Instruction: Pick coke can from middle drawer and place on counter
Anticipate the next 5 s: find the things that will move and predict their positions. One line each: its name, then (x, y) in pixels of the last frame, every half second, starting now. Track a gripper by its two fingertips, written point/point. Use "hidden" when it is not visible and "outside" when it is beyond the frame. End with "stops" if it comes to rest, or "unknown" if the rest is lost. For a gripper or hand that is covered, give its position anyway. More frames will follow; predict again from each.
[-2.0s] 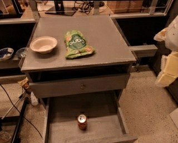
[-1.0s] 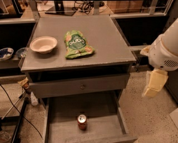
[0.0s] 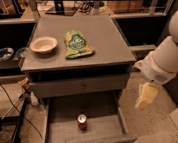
robot gripper: (136, 108)/(133, 66) (130, 118)/(129, 75) (127, 123)/(127, 81) (122, 125)/(125, 86) (117, 126)/(122, 89) (115, 127)/(120, 91) (111, 129)/(117, 94) (110, 130)/(117, 96) (109, 131)/(117, 99) (108, 132)/(115, 101) (107, 132)/(113, 103)

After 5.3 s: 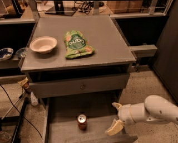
robot gripper: (106, 133)/(112, 104) (104, 132)/(109, 104) (102, 131)/(106, 103) (97, 130)/(101, 103) (92, 129)/(96, 103) (89, 128)/(93, 103) (84, 131)/(88, 107) (81, 132)/(86, 108) (80, 131)/(85, 110) (80, 129)/(83, 112) (79, 124)/(83, 115)

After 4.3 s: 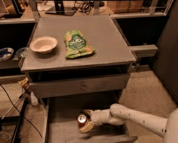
red coke can: (82, 122) (82, 121) (82, 121) (81, 121) (81, 120) (82, 116) (82, 115) (87, 111) (93, 107) (96, 105) (99, 104)
robot gripper: (80, 131)/(84, 111) (79, 126)/(83, 114) (79, 125)/(83, 115) (79, 125)/(83, 115) (78, 124)/(83, 114) (79, 121)/(83, 111) (79, 120)/(83, 109) (83, 116)/(87, 106) (89, 112)/(94, 102) (92, 110)/(97, 100) (95, 109)/(100, 98)

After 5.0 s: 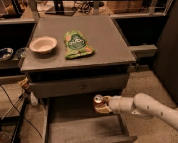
red coke can: (99, 104) (99, 102) (102, 98) (105, 94) (106, 90) (110, 85) (112, 82) (113, 79) (114, 75) (117, 69) (119, 64)
robot gripper: (95, 109)/(100, 98) (96, 107)/(100, 97) (99, 103)/(104, 93) (101, 99)/(106, 89) (102, 95)/(108, 85) (106, 90)/(112, 79) (108, 88)/(114, 77) (109, 86)/(115, 74) (110, 82)/(116, 69) (113, 75)/(120, 63) (115, 70)/(122, 58)

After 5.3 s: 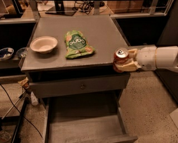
red coke can: (121, 60) (123, 55) (126, 47) (125, 41) (118, 42) (118, 41) (115, 40) (113, 40) (110, 42) (107, 44) (105, 46)
robot gripper: (116, 66)/(123, 54) (118, 61)/(126, 48) (121, 53)/(129, 40) (120, 47)/(129, 34) (114, 47)/(122, 35) (113, 46)/(121, 34) (111, 45)/(119, 34) (109, 45)/(116, 33) (107, 46)/(114, 35) (104, 48)/(111, 37) (102, 50)/(108, 39)

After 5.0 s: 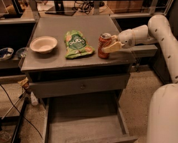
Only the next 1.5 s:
robot gripper: (102, 50)/(108, 39) (102, 50)/(108, 39) (103, 52)/(108, 38) (104, 54)/(108, 37)

